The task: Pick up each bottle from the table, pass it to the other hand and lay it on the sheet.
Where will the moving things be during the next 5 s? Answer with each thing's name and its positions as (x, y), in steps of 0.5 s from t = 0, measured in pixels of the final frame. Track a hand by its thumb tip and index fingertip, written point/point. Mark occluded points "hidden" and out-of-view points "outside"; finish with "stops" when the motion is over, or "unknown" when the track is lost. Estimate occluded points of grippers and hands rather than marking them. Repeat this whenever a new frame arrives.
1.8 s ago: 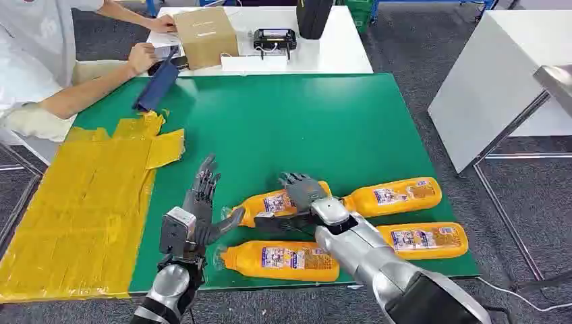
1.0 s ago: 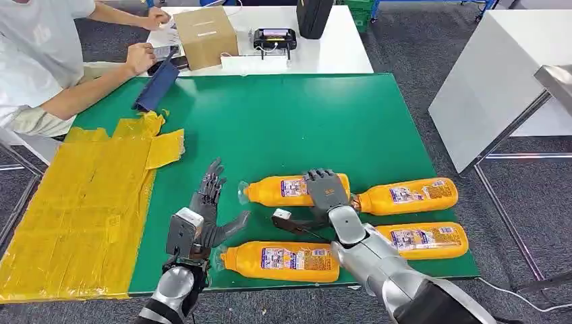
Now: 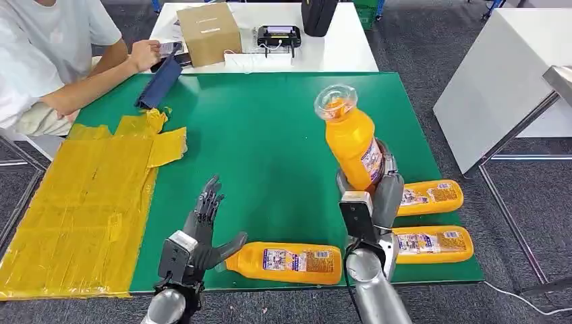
orange detergent bottle: (352, 143) (300, 159) (271, 176) (235, 206) (220, 216) (217, 210) (193, 187) (153, 164) (127, 163) (127, 174) (128, 185)
left robot hand: (245, 235)/(217, 176) (245, 237)/(219, 176) (248, 236)/(222, 173) (245, 232)/(220, 167) (243, 228)/(226, 170) (241, 220)/(227, 178) (217, 203)/(210, 163) (176, 184)/(180, 143) (152, 179)/(157, 142) (155, 187)/(156, 149) (159, 194)/(154, 156)
right robot hand: (341, 174)/(379, 143) (296, 191)/(324, 155) (271, 208)/(291, 166) (250, 236)/(256, 189) (239, 248)/(237, 198) (231, 246)/(238, 190) (257, 228)/(289, 167) (303, 206)/(363, 143) (324, 196)/(398, 134) (317, 194)/(387, 132) (310, 193)/(375, 130)

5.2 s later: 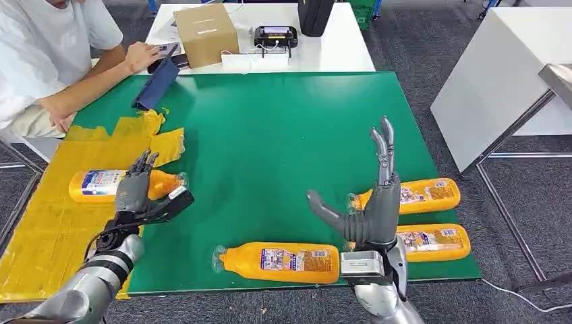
orange detergent bottle: (408, 199) (408, 199) (408, 199) (408, 199) (408, 199) (407, 198) (403, 195) (399, 189) (354, 153) (350, 145) (284, 167)
left robot hand: (164, 195)/(157, 154) (172, 185)/(128, 139) (175, 188)/(122, 139) (188, 193)/(129, 133) (196, 196)/(138, 130) (202, 193)/(143, 128) (214, 190)/(159, 123) (220, 190)/(167, 120) (238, 208)/(196, 132) (245, 221)/(208, 143) (251, 221)/(217, 139)
right robot hand: (310, 193)/(374, 131) (320, 193)/(342, 133) (348, 190)/(351, 135) (377, 199)/(390, 156) (398, 212)/(411, 170) (407, 215)/(415, 177) (408, 210)/(407, 169) (404, 205)/(403, 175) (364, 174)/(364, 133) (340, 170)/(372, 136) (270, 192)/(309, 166)
human hand on the right: (71, 118)/(66, 130) (73, 117)/(69, 128) (71, 118)/(68, 129) (71, 118)/(68, 129) (71, 118)/(68, 129) (71, 118)/(68, 129) (39, 108)/(24, 120) (43, 106)/(27, 117) (42, 104)/(28, 113) (39, 105)/(23, 115) (41, 106)/(21, 115)

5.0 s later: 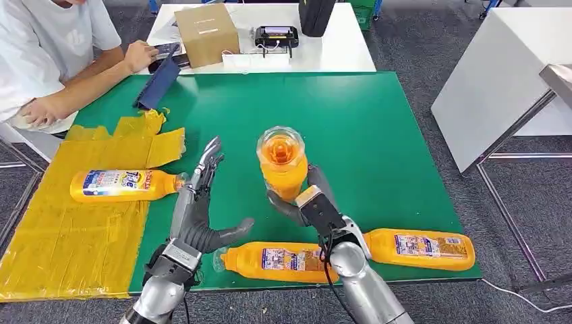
orange detergent bottle: (128, 185) (128, 185) (128, 185) (198, 41) (205, 52) (212, 64) stops
orange detergent bottle: (284, 167) (228, 200) (225, 205) (225, 206) (191, 182) (157, 158) (147, 166) (138, 174) (130, 180) stops
orange detergent bottle: (280, 262) (280, 262) (280, 262) (280, 262) (280, 262) (280, 262) (281, 260) (282, 258) (284, 255) (290, 247) (296, 238)
left robot hand: (251, 221)/(217, 139) (251, 222)/(222, 136) (253, 225)/(224, 141) (254, 225)/(238, 177) (218, 200)/(213, 155) (181, 176)/(189, 133) (174, 182)/(176, 141) (167, 187)/(164, 149) (162, 190)/(152, 153) (163, 183)/(141, 143) (164, 175)/(130, 132)
right robot hand: (270, 192)/(309, 166) (248, 224)/(242, 177) (248, 228)/(236, 180) (248, 228)/(241, 180) (238, 239)/(230, 183) (228, 249)/(219, 186) (241, 259)/(230, 200) (255, 269)/(240, 214) (270, 275)/(253, 225) (290, 270)/(278, 224) (310, 264)/(303, 223)
human hand on the left: (147, 44)/(156, 50) (147, 44)/(156, 50) (126, 165)/(111, 197) (192, 49)/(221, 64) (165, 47)/(184, 59) (139, 46)/(147, 53) (145, 45)/(153, 52) (151, 45)/(159, 51) (156, 45)/(164, 50) stops
human hand on the right: (41, 106)/(21, 115) (60, 115)/(47, 121) (71, 116)/(64, 126) (66, 119)/(59, 131) outside outside outside outside (62, 113)/(52, 121) stops

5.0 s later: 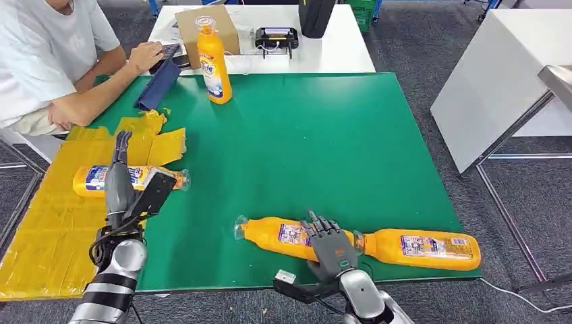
orange detergent bottle: (130, 180) (131, 181) (130, 181) (129, 181) (129, 181) (129, 181) (129, 181) (129, 181) (127, 179) (126, 177) (125, 164)
orange detergent bottle: (296, 238) (303, 228) (308, 197) (291, 174) (232, 194) (220, 199) (208, 188) (195, 172) (165, 182) (136, 192) (148, 183)
left robot hand: (164, 175)/(130, 132) (180, 175)/(142, 131) (209, 199)/(178, 143) (238, 225)/(225, 158) (241, 218)/(233, 152) (238, 218)/(235, 162) (221, 206)/(223, 157) (200, 192)/(207, 148) (178, 200)/(187, 161) (156, 208)/(167, 174) (165, 197)/(172, 159)
right robot hand: (310, 264)/(303, 223) (314, 254)/(311, 215) (318, 228)/(328, 186) (299, 208)/(317, 164) (249, 232)/(256, 182) (237, 235)/(238, 185) (242, 233)/(253, 177) (251, 231)/(277, 167) (273, 217)/(311, 154) (295, 202)/(345, 141) (292, 202)/(340, 141)
human hand on the left: (156, 45)/(164, 49) (149, 47)/(156, 53) (145, 47)/(152, 53) (145, 46)/(152, 52) (145, 46)/(152, 52) (144, 45)/(151, 51) (144, 45)/(151, 51) (145, 45)/(152, 51) (144, 45)/(151, 51) (144, 45)/(151, 51) (133, 65)/(141, 74)

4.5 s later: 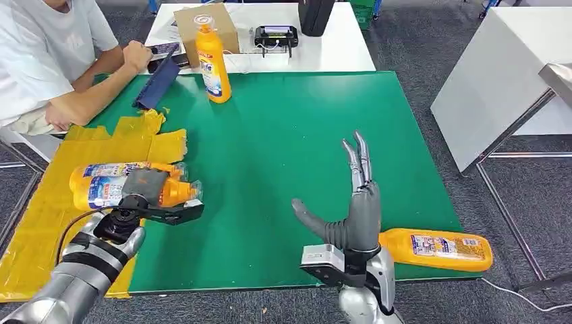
orange detergent bottle: (126, 177) (125, 164) (124, 151) (138, 154) (155, 161) (171, 141) (182, 81) (181, 60) (172, 61) (177, 68) (173, 74)
orange detergent bottle: (136, 192) (148, 183) (159, 173) (158, 179) (152, 188) (160, 170) (187, 111) (193, 85) (190, 85) (200, 84) (224, 93)
orange detergent bottle: (428, 249) (428, 249) (428, 249) (428, 249) (428, 249) (428, 249) (428, 249) (428, 249) (428, 249) (426, 241) (424, 235)
left robot hand: (156, 208)/(167, 174) (165, 197)/(172, 159) (173, 187)/(176, 144) (184, 195)/(174, 144) (196, 208)/(171, 146) (204, 216)/(170, 148) (206, 218)/(172, 148) (209, 219)/(175, 149) (211, 220)/(177, 149) (217, 217)/(185, 145) (221, 221)/(192, 149)
right robot hand: (295, 202)/(345, 141) (292, 202)/(340, 141) (290, 202)/(335, 141) (318, 222)/(349, 164) (353, 247)/(367, 193) (379, 263)/(384, 212) (392, 266)/(400, 216) (412, 269)/(419, 219) (421, 270)/(427, 219) (429, 262)/(435, 221) (427, 258)/(437, 224)
human hand on the left: (144, 45)/(151, 51) (133, 65)/(141, 74) (122, 85)/(132, 97) (132, 110)/(133, 132) (147, 136)/(138, 170) (159, 135)/(155, 173) (167, 93)/(190, 122) (165, 78)/(200, 98) (157, 77)/(194, 97) (161, 85)/(188, 94) (161, 89)/(184, 95)
human hand on the right: (62, 115)/(52, 124) (66, 116)/(58, 126) (71, 117)/(64, 128) (72, 116)/(65, 127) (72, 115)/(65, 127) (72, 112)/(65, 123) (72, 106)/(63, 116) (70, 104)/(61, 113) (69, 105)/(60, 114) (71, 108)/(62, 117) (72, 110)/(62, 119)

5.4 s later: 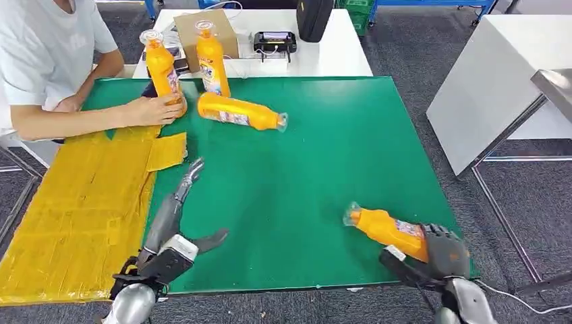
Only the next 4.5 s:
orange detergent bottle: (241, 112) (243, 117) (217, 93) (207, 83) stops
orange detergent bottle: (402, 235) (382, 209) (331, 201) (299, 200) (279, 202) (259, 204) (239, 206) (229, 207) (228, 207) (198, 182)
left robot hand: (226, 233)/(201, 160) (245, 252)/(226, 175) (249, 243)/(232, 164) (250, 237)/(236, 158) (251, 235)/(236, 155) (253, 233)/(237, 153) (256, 232)/(238, 151) (255, 230)/(243, 168) (255, 229)/(247, 184) (222, 205)/(219, 161)
right robot hand: (413, 260)/(422, 226) (398, 243)/(405, 199) (329, 229)/(356, 193) (292, 225)/(325, 192) (279, 229)/(304, 192) (268, 233)/(282, 191) (257, 237)/(260, 191) (252, 240)/(250, 191) (250, 241)/(248, 189) (272, 240)/(292, 180)
human hand on the left: (166, 97)/(181, 97) (223, 95)/(235, 124) (205, 97)/(222, 112) (153, 89)/(165, 98) (117, 74)/(125, 83) (109, 59)/(116, 67) (100, 44)/(108, 52) (142, 92)/(158, 102) (147, 134)/(157, 147) (142, 140)/(139, 153)
human hand on the right: (68, 109)/(58, 119) (71, 120)/(62, 131) (71, 117)/(62, 128) (71, 118)/(63, 128) (71, 119)/(64, 129) (71, 119)/(63, 130) (71, 119)/(63, 130) (70, 120)/(62, 131) (71, 117)/(63, 128) (73, 112)/(65, 124)

